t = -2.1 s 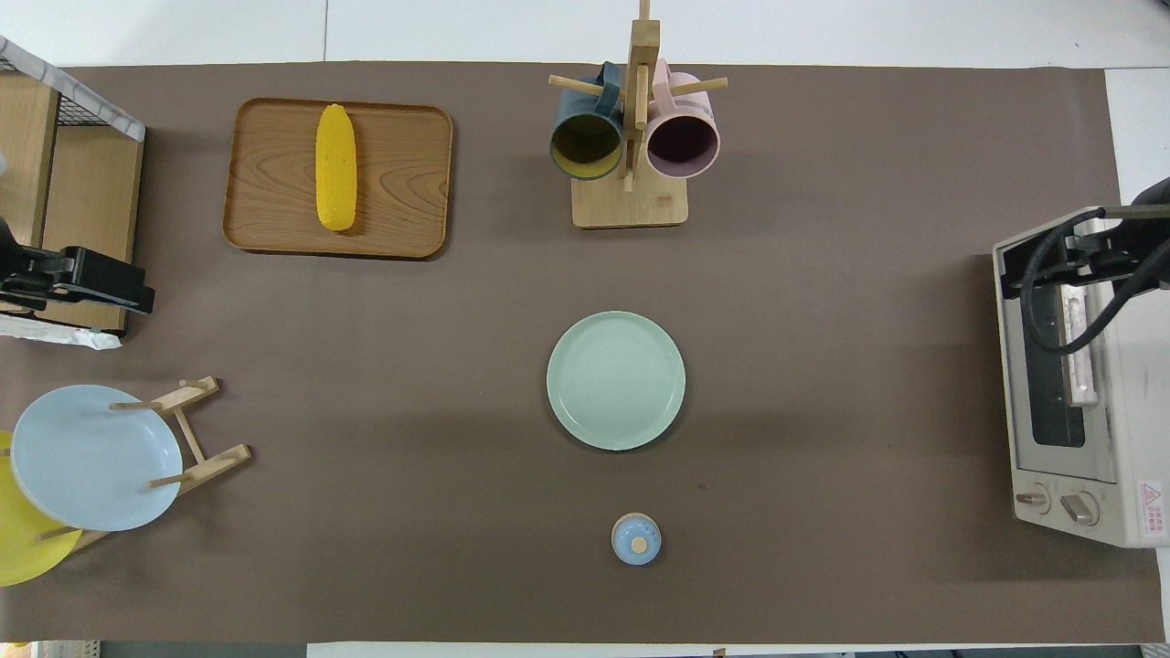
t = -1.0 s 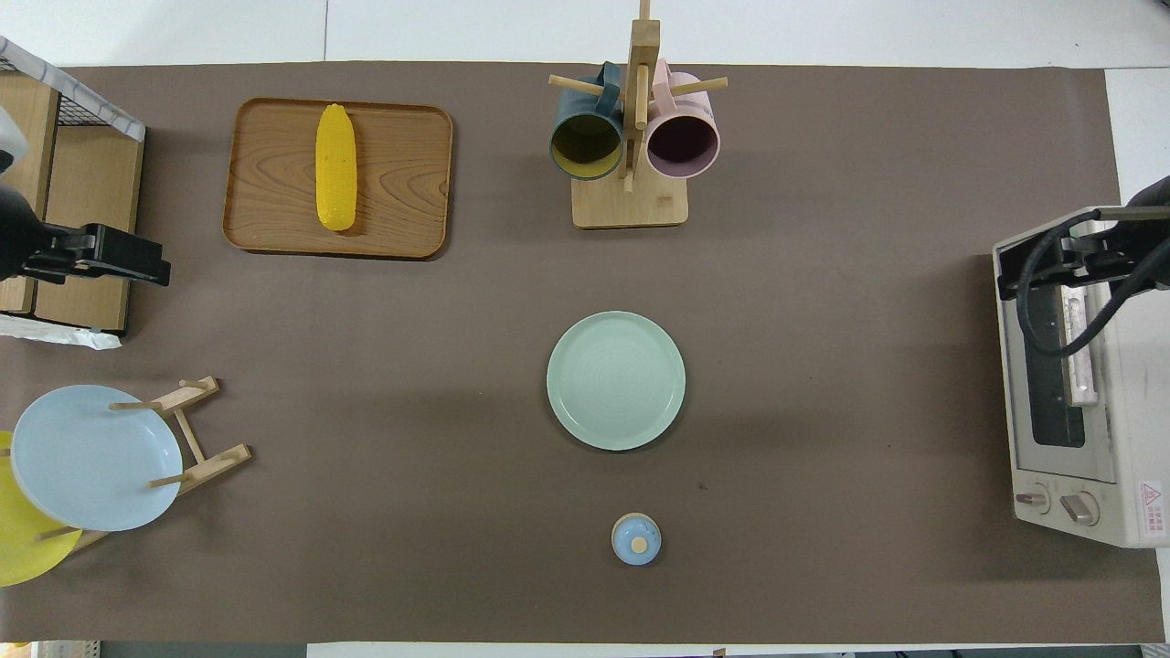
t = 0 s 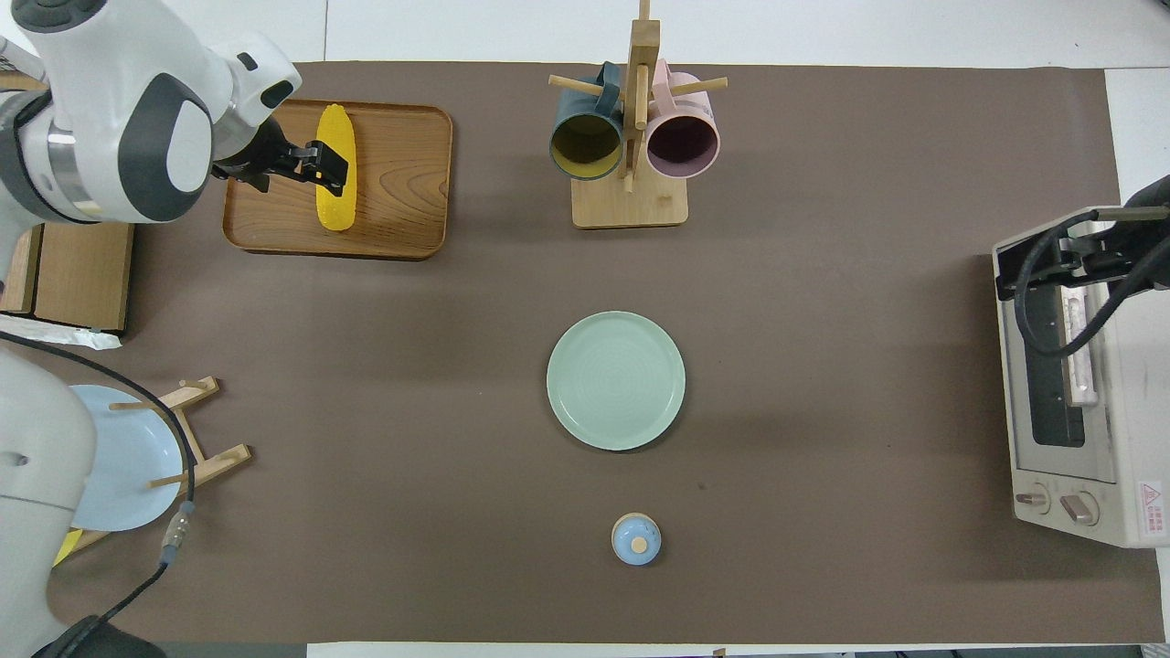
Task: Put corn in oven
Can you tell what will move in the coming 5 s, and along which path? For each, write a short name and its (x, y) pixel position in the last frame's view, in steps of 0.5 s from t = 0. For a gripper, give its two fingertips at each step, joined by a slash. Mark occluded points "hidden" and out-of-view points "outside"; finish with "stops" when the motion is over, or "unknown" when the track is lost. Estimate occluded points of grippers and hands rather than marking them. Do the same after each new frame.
yellow corn cob: (336, 166) (336, 166) (336, 166) (336, 166) (335, 162) (361, 183) (437, 250) (554, 333) (609, 372) (616, 378) (616, 378)
toaster oven door with glass window: (1057, 349) (1057, 349) (1057, 349) (1057, 349) (1057, 349) (1057, 349) (1057, 349) (1057, 349) (1051, 349) (1021, 351) (985, 354)
robot's left gripper: (332, 185)/(263, 182) (358, 161)/(295, 159) (363, 168)/(301, 166) (363, 174)/(309, 173) (355, 173)/(321, 173) (363, 171)/(325, 174) (457, 256)/(414, 260) (586, 342)/(546, 346) (633, 377)/(596, 380) (639, 382)/(603, 384) (645, 376)/(589, 380)
robot's right gripper: (1112, 287)/(1006, 288) (1112, 287)/(1006, 288) (1111, 287)/(1006, 288) (1111, 288)/(1006, 289) (1061, 306)/(1013, 315) (1032, 318)/(1031, 318) (1068, 328)/(1068, 329) (1066, 338)/(1066, 338) (1062, 339)/(1061, 339) (1001, 342)/(1000, 342) (932, 346)/(932, 346)

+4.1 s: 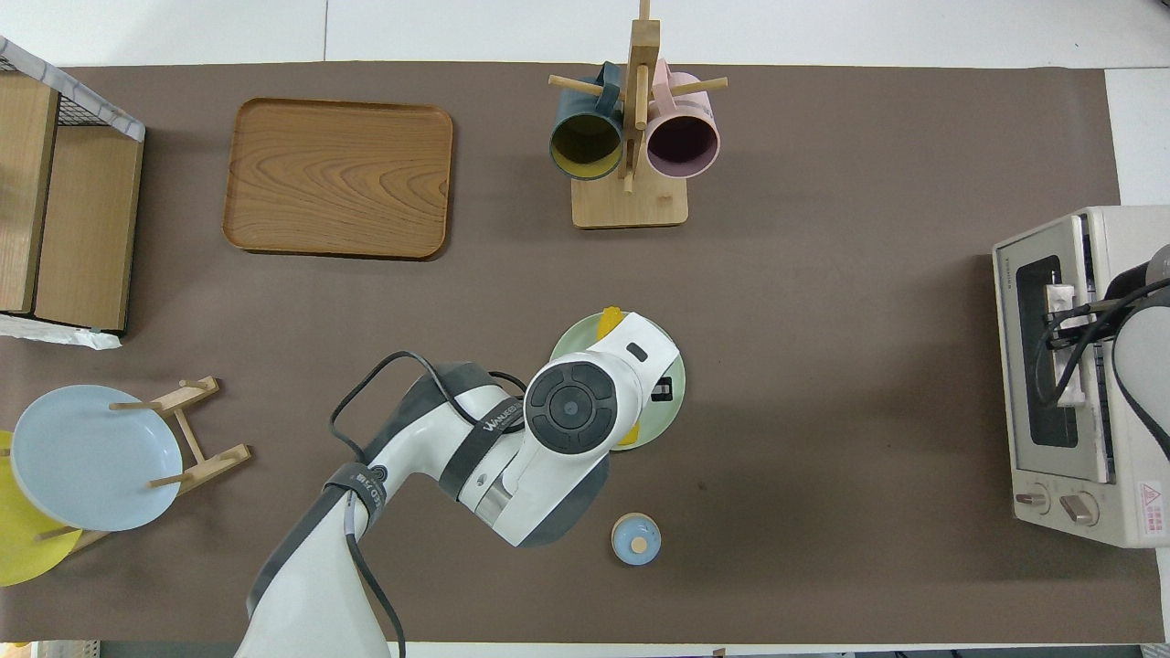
yellow corn cob: (616, 378) (616, 378) (616, 378) (616, 378) (616, 378) (616, 378) (616, 378) (616, 378) (663, 353) (742, 309) hidden
light green plate: (616, 380) (616, 380) (616, 380) (616, 380) (616, 380) (616, 380) (616, 380) (616, 380) (659, 357) (731, 318) hidden
toaster oven door with glass window: (1049, 349) (1013, 352) (976, 354) (958, 357) stops
robot's left gripper: (638, 382)/(601, 384) (639, 381)/(602, 383) (649, 374)/(584, 379) (617, 339)/(547, 346) (479, 268)/(400, 280) (231, 253)/(143, 263) (142, 302)/(43, 307) (149, 305)/(48, 307) (163, 302)/(64, 303) (173, 281)/(75, 282) (148, 282)/(45, 283)
robot's right gripper: (1054, 339)/(1053, 339) (981, 343)/(981, 343) (919, 347)/(918, 347) (885, 350)/(885, 350) (815, 351)/(814, 351) (610, 364)/(609, 364) (537, 379)/(519, 381) (559, 388)/(537, 391) (559, 390)/(557, 390) (658, 332)/(656, 333) (845, 307)/(843, 307)

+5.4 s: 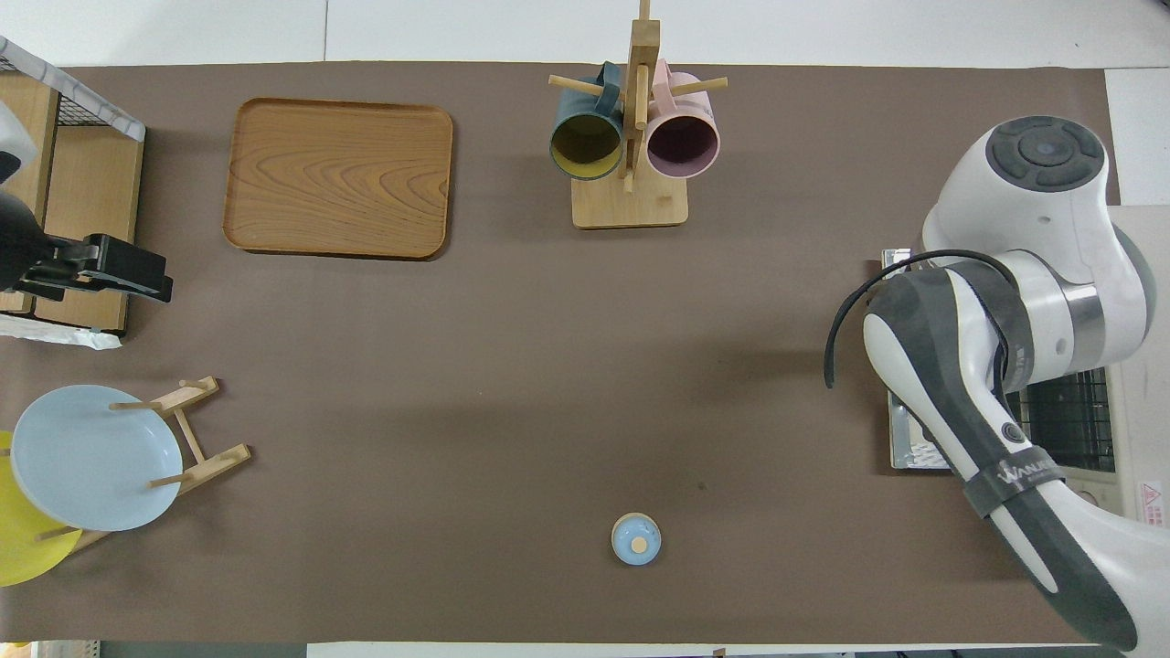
light green plate: hidden hidden hidden (1036, 347) hidden (1101, 353) (1101, 353) (1101, 353) hidden hidden (1101, 353)
toaster oven door with glass window: (951, 358) (951, 358) (951, 358) (951, 358) (951, 358) (951, 358) (951, 358) (951, 358) (981, 354) (1019, 351) (1053, 349)
robot's right gripper: (912, 324)/(910, 324) (977, 353)/(975, 354) (984, 365)/(982, 366) (1005, 364)/(973, 371) (972, 327)/(922, 339) (865, 349)/(865, 349) (867, 364)/(866, 364) (878, 364)/(877, 364) (913, 356)/(912, 356) (1037, 346)/(1037, 346) (1069, 345)/(1068, 345)

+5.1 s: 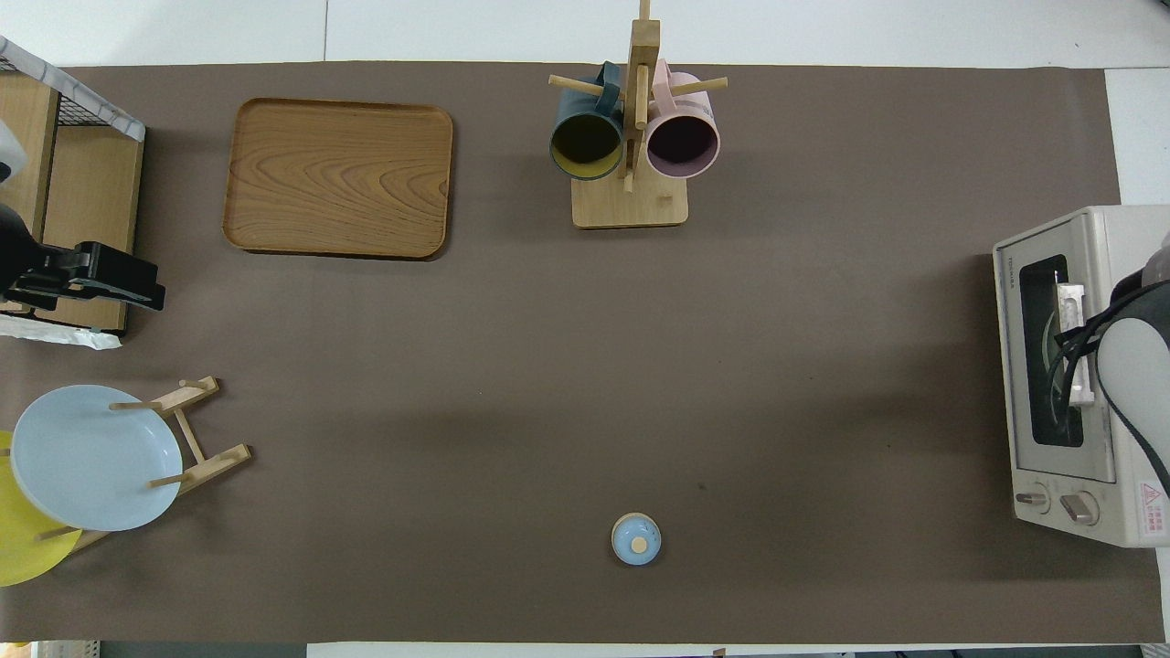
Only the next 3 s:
robot's right gripper: (1076, 345)/(1075, 345) (1119, 320)/(1080, 333) (1156, 278)/(1056, 305) (1117, 275)/(1019, 297) (1120, 295)/(1021, 313) stops

